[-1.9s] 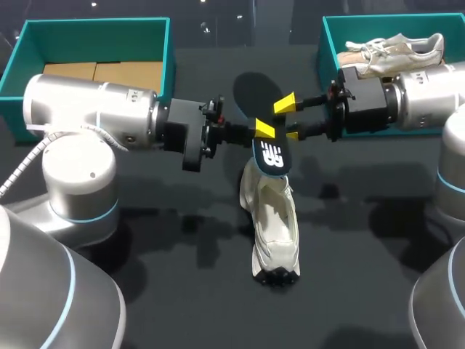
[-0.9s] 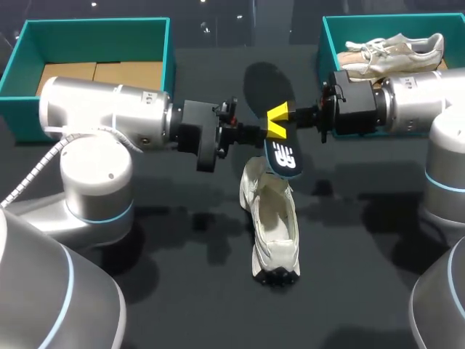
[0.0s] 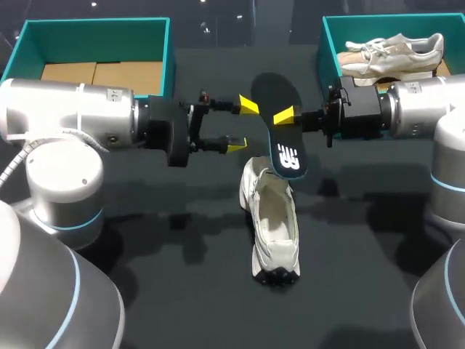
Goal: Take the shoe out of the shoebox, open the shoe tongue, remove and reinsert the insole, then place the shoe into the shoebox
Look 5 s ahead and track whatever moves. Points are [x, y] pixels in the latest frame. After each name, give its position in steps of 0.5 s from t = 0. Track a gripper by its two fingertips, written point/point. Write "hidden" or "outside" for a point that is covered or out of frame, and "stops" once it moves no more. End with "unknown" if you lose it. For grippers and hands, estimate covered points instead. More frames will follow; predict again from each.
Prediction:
black insole with blue edge: [280, 122] [280, 131] stops
robot's left gripper: [255, 113]/[245, 142] [239, 107]/[227, 139] [245, 69]/[224, 106] [259, 52]/[225, 80] [281, 35]/[241, 63] [301, 40]/[255, 59] [319, 47]/[271, 59] [326, 54]/[279, 59] [319, 55]/[271, 63] [292, 69]/[245, 81] [270, 83]/[228, 100]
robot's right gripper: [273, 123]/[273, 125] [274, 133]/[274, 135] stops

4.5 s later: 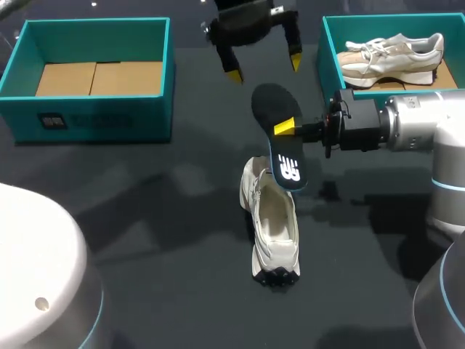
black insole with blue edge: [280, 134] [280, 134] [280, 134] [280, 134] [280, 134] [278, 135] [275, 140] [272, 142] [272, 140] [270, 142] [265, 148]
robot's left gripper: [292, 69]/[245, 81] [270, 83]/[228, 100] [261, 82]/[226, 106] [258, 92]/[228, 119] [244, 107]/[222, 137] [247, 108]/[237, 140] [254, 113]/[253, 133] [266, 116]/[265, 132] [274, 121]/[272, 130] [274, 127]/[274, 129] [267, 133]/[267, 135]
robot's right gripper: [274, 133]/[274, 135] [273, 133]/[274, 135] [273, 133]/[274, 135] [274, 133]/[274, 135] [274, 133]/[274, 134] [272, 132]/[272, 134] [267, 138]/[267, 140] [264, 139]/[264, 141] [264, 139]/[264, 141] [264, 139]/[264, 141] [277, 130]/[275, 146]

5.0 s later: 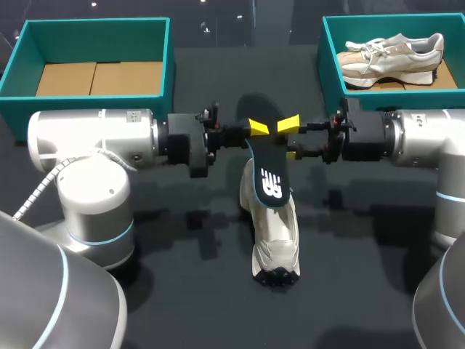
black insole with blue edge: [265, 148] [250, 159] [236, 164] [226, 168] [219, 177] [221, 189] [231, 199] [241, 208] [250, 215] [259, 225] [270, 229]
robot's left gripper: [267, 133]/[267, 135] [250, 142]/[249, 144] [246, 147]/[245, 150] [226, 150]/[226, 152] [227, 159]/[227, 162] [223, 186]/[223, 189] [230, 192]/[230, 196] [243, 210]/[242, 213] [250, 214]/[250, 217] [259, 223]/[259, 226] [267, 224]/[266, 227]
robot's right gripper: [277, 130]/[275, 146] [296, 122]/[294, 147] [300, 138]/[302, 150] [315, 147]/[319, 149] [329, 175]/[334, 158] [339, 208]/[345, 174] [337, 218]/[345, 183] [325, 244]/[334, 208] [323, 250]/[329, 214] [316, 254]/[318, 217] [310, 252]/[311, 216]

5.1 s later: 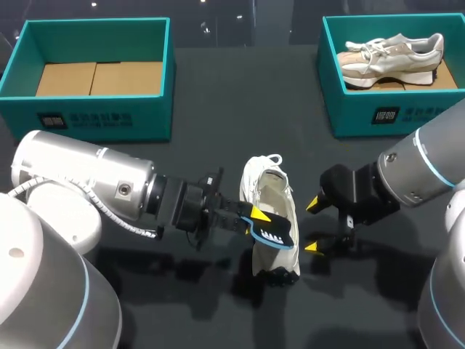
black insole with blue edge: [270, 229] [272, 228] [281, 227] [288, 224] [294, 230] [296, 233] [294, 233] [292, 234] [290, 237] [287, 235] [283, 234]
robot's left gripper: [268, 224]/[267, 227] [270, 224]/[269, 227] [280, 223]/[279, 226] [289, 223]/[288, 226] [295, 227]/[295, 230] [296, 231]/[296, 234] [290, 233]/[290, 236] [291, 233]/[290, 236] [292, 237]/[291, 240] [286, 235]/[286, 238] [285, 232]/[285, 235]

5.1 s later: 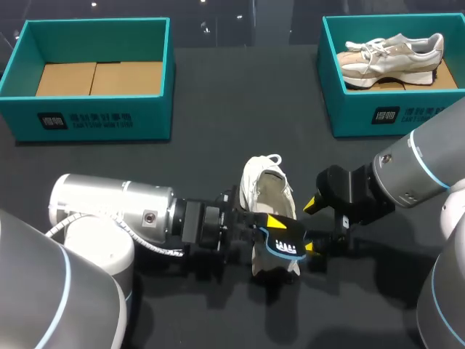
black insole with blue edge: [283, 233] [280, 229] [278, 224] [277, 221] [279, 220] [282, 222] [281, 221] [281, 219] [280, 216] stops
robot's left gripper: [285, 231]/[284, 234] [283, 228]/[282, 231] [280, 224]/[279, 226] [275, 220]/[275, 223] [279, 219]/[278, 222] [284, 218]/[283, 227] [289, 221]/[287, 231] [286, 225]/[285, 228] [280, 221]/[280, 223] [284, 220]/[283, 226] [289, 220]/[287, 232]

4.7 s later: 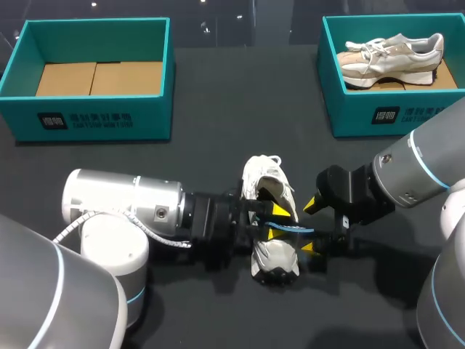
black insole with blue edge: [280, 215] [281, 216] [278, 212] [276, 210] stops
robot's left gripper: [288, 218]/[286, 231] [290, 225]/[289, 230] [280, 224]/[280, 226] [281, 222]/[281, 226] [286, 222]/[284, 233] [282, 228]/[281, 230] [278, 221]/[277, 223] [287, 218]/[285, 229] [282, 226]/[281, 228] [280, 220]/[279, 222] [287, 216]/[283, 230]

